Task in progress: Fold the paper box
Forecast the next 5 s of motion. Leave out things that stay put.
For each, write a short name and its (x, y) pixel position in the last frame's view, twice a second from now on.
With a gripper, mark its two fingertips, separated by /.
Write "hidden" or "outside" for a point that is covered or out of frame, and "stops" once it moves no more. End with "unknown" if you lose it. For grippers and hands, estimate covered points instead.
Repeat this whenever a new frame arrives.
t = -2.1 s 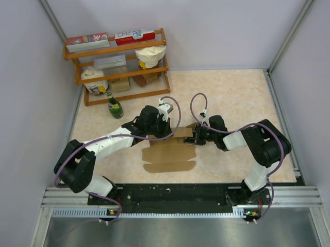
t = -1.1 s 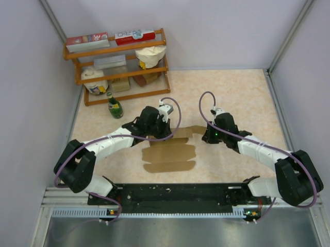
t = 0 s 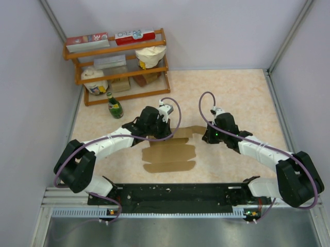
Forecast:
robot's right gripper: (203, 138)/(203, 138) (198, 133)/(198, 133) (192, 131)/(193, 131) (187, 131)/(187, 131) (183, 131)/(183, 131) (191, 132)/(194, 131) (225, 111)/(232, 111) (239, 120)/(247, 121) (235, 119)/(250, 121) (232, 118)/(249, 119) (232, 118)/(249, 119)

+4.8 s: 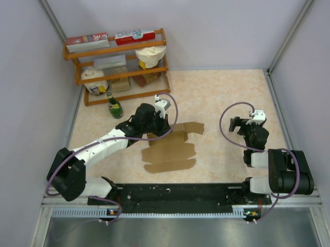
robot's left gripper: (172, 130)/(172, 130) (172, 130)/(172, 130) (172, 129)/(172, 129) (172, 129)/(172, 129) (172, 129)/(172, 129) (172, 129)/(172, 129) (172, 129)/(172, 129) (172, 129)/(172, 129) (171, 129)/(171, 129) (171, 128)/(171, 128) (167, 123)/(167, 123)
robot's right gripper: (232, 118)/(249, 119) (232, 118)/(249, 119) (232, 118)/(249, 119) (232, 118)/(249, 119) (232, 118)/(249, 119) (232, 118)/(249, 119) (232, 118)/(249, 119) (232, 118)/(249, 119) (232, 118)/(249, 119) (232, 118)/(249, 119) (233, 98)/(251, 100)

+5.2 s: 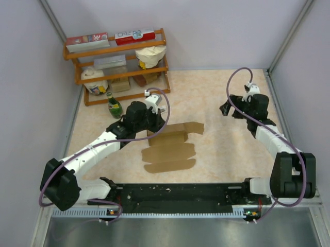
brown cardboard box: (171, 148) (171, 148) (171, 148) (171, 148) (171, 148) (171, 148) (171, 149) (170, 151) (169, 153) stops
robot's left gripper: (165, 123)/(165, 123) (162, 123)/(162, 123) (160, 123)/(160, 123) (159, 123)/(159, 123) (146, 120)/(146, 120) (151, 123)/(151, 123) (155, 126)/(155, 126) (154, 128)/(154, 128) (154, 131)/(154, 131) (153, 132)/(153, 132) (155, 133)/(155, 133)
robot's right gripper: (221, 107)/(236, 109) (208, 101)/(225, 99) (198, 113)/(209, 106) (193, 124)/(200, 118) (194, 126)/(198, 122) (195, 130)/(198, 127) (194, 132)/(195, 131) (188, 136)/(189, 134) (185, 138)/(187, 136) (184, 143)/(186, 141) (184, 140)/(186, 138)

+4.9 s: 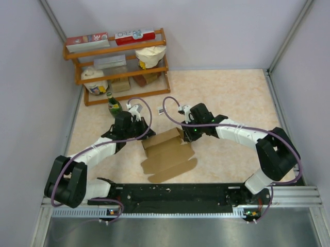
robot's left gripper: (155, 133)/(155, 133) (156, 130)/(159, 130) (158, 132)/(162, 133) stops
robot's right gripper: (184, 140)/(187, 138) (184, 140)/(186, 138) (183, 141)/(186, 139) (179, 143)/(185, 139) (177, 146)/(182, 142) (173, 145)/(177, 141) (179, 141)/(184, 135) (192, 122)/(203, 118) (188, 123)/(195, 119) (183, 139)/(188, 134) (181, 140)/(186, 134)

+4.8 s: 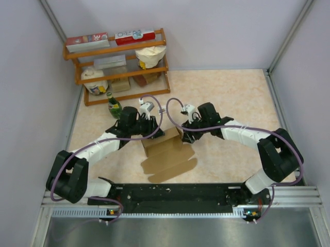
robot's right gripper: (182, 140)/(187, 135) (178, 136)/(183, 130) (175, 139)/(179, 132) (176, 142)/(181, 136) (174, 139)/(179, 133) (173, 140)/(177, 134) (171, 139)/(175, 133) (171, 139)/(175, 134) (169, 138)/(174, 133) stops

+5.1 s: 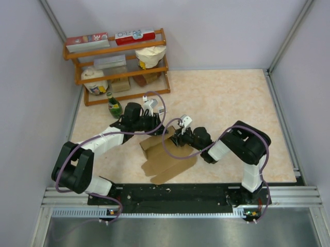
robot's right gripper: (168, 135)/(172, 131) (170, 133)/(173, 131) (172, 132)/(172, 131) (170, 134)/(173, 131) (171, 139)/(176, 134) (171, 139)/(177, 133) (173, 141)/(179, 135) (173, 142)/(180, 136) (175, 143)/(181, 137) (176, 144)/(183, 138) (183, 140)/(191, 135)

